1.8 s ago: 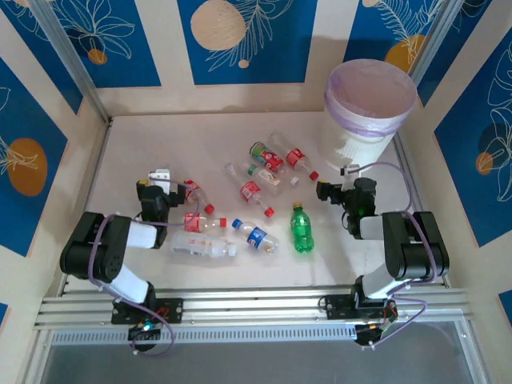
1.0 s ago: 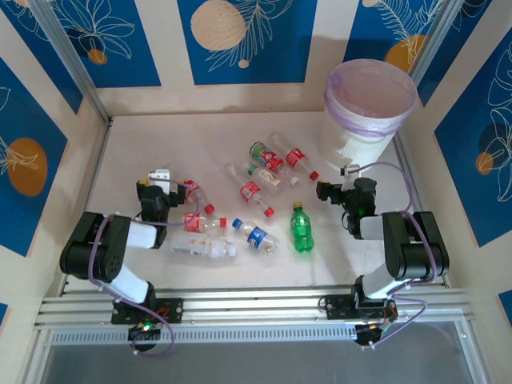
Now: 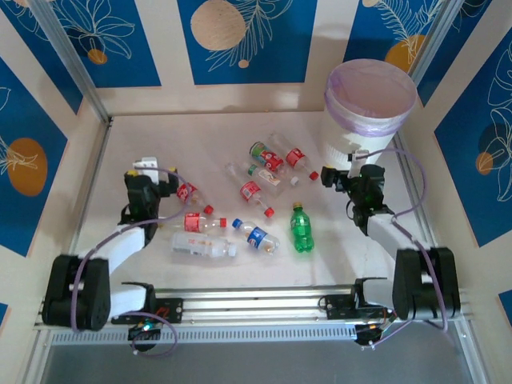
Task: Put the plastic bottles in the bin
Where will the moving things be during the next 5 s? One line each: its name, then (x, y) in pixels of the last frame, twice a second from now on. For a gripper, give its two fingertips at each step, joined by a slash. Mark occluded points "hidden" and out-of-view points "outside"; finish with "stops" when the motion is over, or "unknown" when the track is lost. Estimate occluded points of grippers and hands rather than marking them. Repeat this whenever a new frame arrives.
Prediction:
green plastic bottle: (302, 228) (302, 228) (302, 226) (301, 218) (301, 210) (333, 154) (373, 87) (378, 79) (371, 94) hidden hidden
robot's left gripper: (138, 172)/(168, 170) (148, 184)/(172, 174) (160, 198)/(184, 188) (163, 199)/(188, 189) (166, 198)/(190, 188) (172, 196)/(197, 187) (176, 195)/(202, 189) (176, 197)/(203, 191) stops
robot's right gripper: (328, 168)/(355, 168) (306, 197)/(335, 199) (292, 229)/(316, 230) (293, 229)/(312, 229) (297, 221)/(311, 221) (311, 146)/(325, 145) (373, 79)/(387, 84) (370, 84)/(383, 88) (360, 99)/(380, 107) (360, 91)/(385, 99) (347, 79)/(378, 83)

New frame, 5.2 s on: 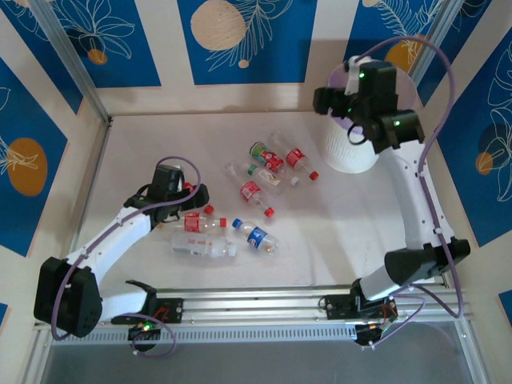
clear bottle with blue label: (257, 237) (257, 237) (257, 237) (257, 237) (260, 234) (268, 210) (306, 138) (357, 83) (370, 81) (370, 89) hidden
robot's right gripper: (323, 95)/(355, 95) (268, 207)/(287, 194) (258, 240)/(275, 226) (254, 247)/(271, 234) (258, 245)/(270, 234) (259, 224)/(271, 214) (297, 141)/(313, 136) (350, 79)/(366, 81) (362, 86)/(375, 89) (357, 101)/(373, 106) (353, 102)/(375, 108)

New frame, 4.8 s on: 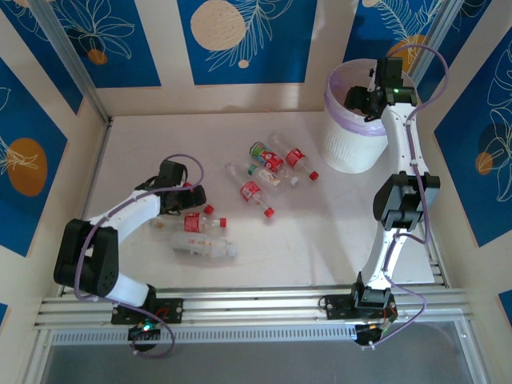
clear bottle with red label: (186, 190) (186, 190) (187, 188) (194, 184) (219, 174) (245, 165) (248, 161) (252, 158) (260, 141) (306, 83) (353, 54)
robot's left gripper: (174, 204)/(199, 198) (175, 204)/(200, 197) (178, 204)/(200, 197) (185, 200)/(200, 195) (205, 177)/(218, 176) (237, 187)/(247, 189) (243, 191)/(252, 194) (241, 189)/(255, 194) (219, 187)/(243, 192) (172, 205)/(195, 193) (149, 214)/(170, 195)
robot's right gripper: (353, 102)/(374, 107) (352, 100)/(377, 106) (353, 86)/(383, 90) (322, 137)/(349, 138) (294, 174)/(314, 178) (264, 165)/(279, 171) (247, 158)/(261, 166) (246, 159)/(254, 163) (254, 134)/(263, 136) (304, 73)/(316, 74) (361, 36)/(374, 38)

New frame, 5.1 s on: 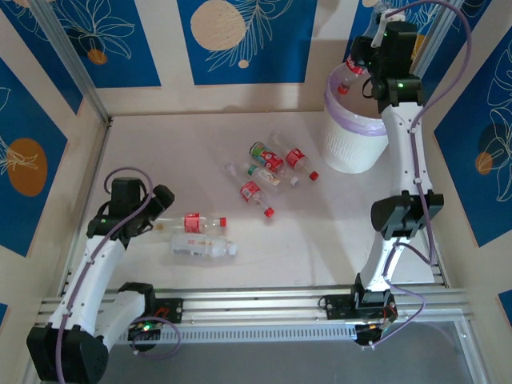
clear bottle with red label: (362, 50) (362, 83) (362, 96) (360, 112) (360, 112) (360, 112) hidden hidden hidden hidden (360, 112)
clear bottle with red label: (189, 222) (189, 222) (189, 222) (189, 222) (189, 222) (189, 222) (189, 223) (189, 222) (195, 208) (208, 195) (222, 182)
clear bottle with white label: (203, 245) (203, 245) (203, 245) (203, 245) (203, 245) (203, 245) (202, 247) (201, 250) (201, 258) stops
robot's left gripper: (147, 216)/(167, 196) (145, 224)/(164, 204) (146, 229)/(165, 209) (146, 231)/(166, 210) (147, 232)/(167, 211) (154, 232)/(173, 211) (159, 230)/(176, 208) (165, 222)/(174, 208) (171, 193)/(178, 182) (198, 171)/(204, 162) (217, 163)/(223, 156)
robot's right gripper: (362, 42)/(375, 43) (360, 83)/(371, 84) (357, 96)/(369, 98) (353, 96)/(374, 99) (353, 90)/(376, 94) (349, 67)/(377, 68) (300, 113)/(323, 106) (293, 147)/(312, 140) (277, 160)/(295, 153) (245, 173)/(261, 168) (229, 181)/(245, 177)

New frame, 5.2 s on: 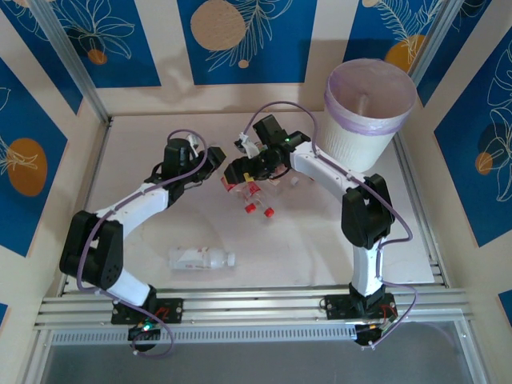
clear bottle with red label: (227, 177) (232, 172) (234, 171) (244, 162) (301, 100) (350, 58) (366, 56) (366, 70) (366, 85) (361, 98) (356, 105)
robot's left gripper: (219, 162)/(225, 155) (222, 159)/(228, 152) (221, 161)/(233, 147) (217, 165)/(231, 149) (205, 186)/(223, 172) (203, 193)/(222, 178) (203, 194)/(222, 179) (203, 195)/(222, 180) stops
robot's right gripper: (227, 182)/(242, 179) (225, 182)/(240, 180) (228, 182)/(239, 181) (239, 171)/(249, 171) (291, 99)/(304, 97) (345, 65)/(360, 65) (358, 61)/(374, 63) (357, 82)/(372, 84) (356, 98)/(371, 100) (354, 96)/(374, 100) (357, 82)/(380, 86)

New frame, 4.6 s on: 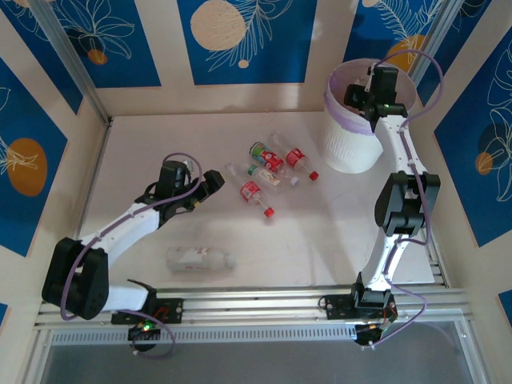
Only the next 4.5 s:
clear bottle with white label: (201, 258) (201, 258) (201, 258) (201, 258) (201, 258) (200, 259) (200, 261) (199, 262) (198, 261) (207, 212)
robot's left gripper: (203, 196)/(222, 181) (200, 197)/(220, 183) (179, 203)/(204, 189) (154, 235)/(180, 214) (161, 259)/(183, 235) (176, 265)/(194, 240) (180, 268)/(194, 244) (183, 267)/(195, 248) (184, 264)/(194, 249) (199, 208)/(208, 195)
robot's right gripper: (354, 94)/(375, 98) (357, 81)/(380, 84) (350, 67)/(376, 68) (328, 65)/(354, 61) (314, 70)/(340, 62) (313, 73)/(339, 65) (306, 83)/(330, 74) (303, 99)/(326, 91) (285, 122)/(304, 114) (268, 150)/(285, 142)

